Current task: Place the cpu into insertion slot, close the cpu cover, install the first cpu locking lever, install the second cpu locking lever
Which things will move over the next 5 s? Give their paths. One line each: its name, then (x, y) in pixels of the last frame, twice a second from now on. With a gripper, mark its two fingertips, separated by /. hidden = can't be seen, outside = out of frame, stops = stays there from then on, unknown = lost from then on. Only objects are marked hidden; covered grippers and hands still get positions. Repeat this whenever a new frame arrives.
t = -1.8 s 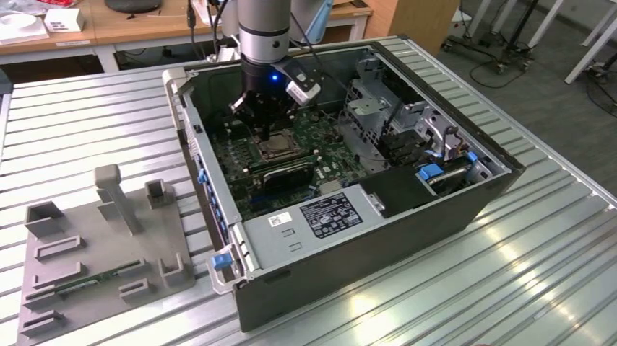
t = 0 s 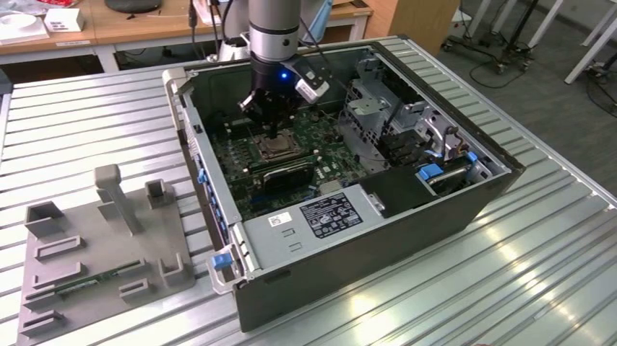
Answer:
gripper: (273, 139)/(273, 139) (277, 138)/(277, 138) (278, 137)/(277, 137) (278, 137)/(277, 137) (278, 137)/(277, 137) (278, 137)/(277, 137) (277, 128)/(277, 128) stops

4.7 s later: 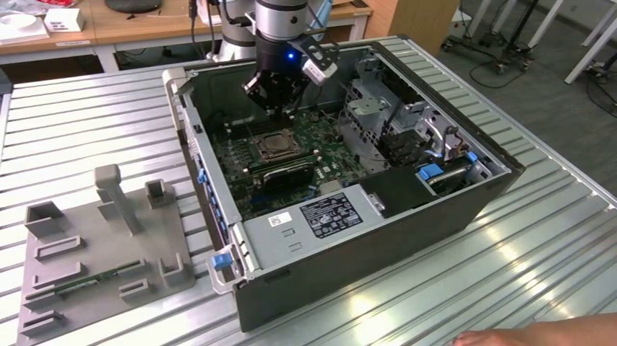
gripper: (277, 124)/(277, 125) (277, 124)/(277, 124) (277, 123)/(277, 123) (275, 123)/(275, 124) (268, 126)/(267, 126) (260, 128)/(259, 128) (256, 129)/(255, 129) (254, 129)/(254, 129) (248, 131)/(248, 131) stops

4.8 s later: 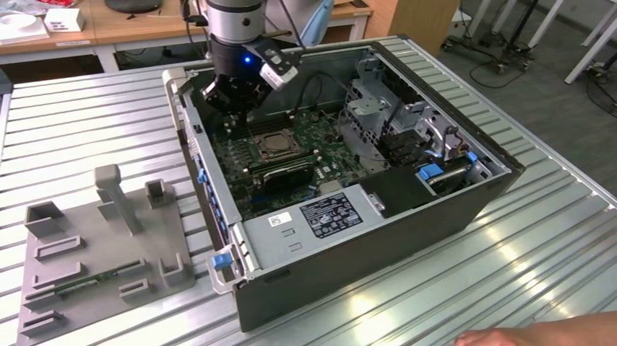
metal cpu locking lever: (251, 132) (251, 132) (251, 132) (251, 131) (251, 131) (251, 130) (251, 130) (255, 129) (258, 128) (262, 127) (265, 126)
gripper: (244, 131)/(244, 131) (242, 129)/(242, 129) (241, 127)/(240, 127) (239, 126)/(239, 126) (239, 125)/(238, 125) (240, 125)/(240, 125) (244, 124)/(244, 124) (250, 123)/(250, 123) (256, 121)/(256, 121) stops

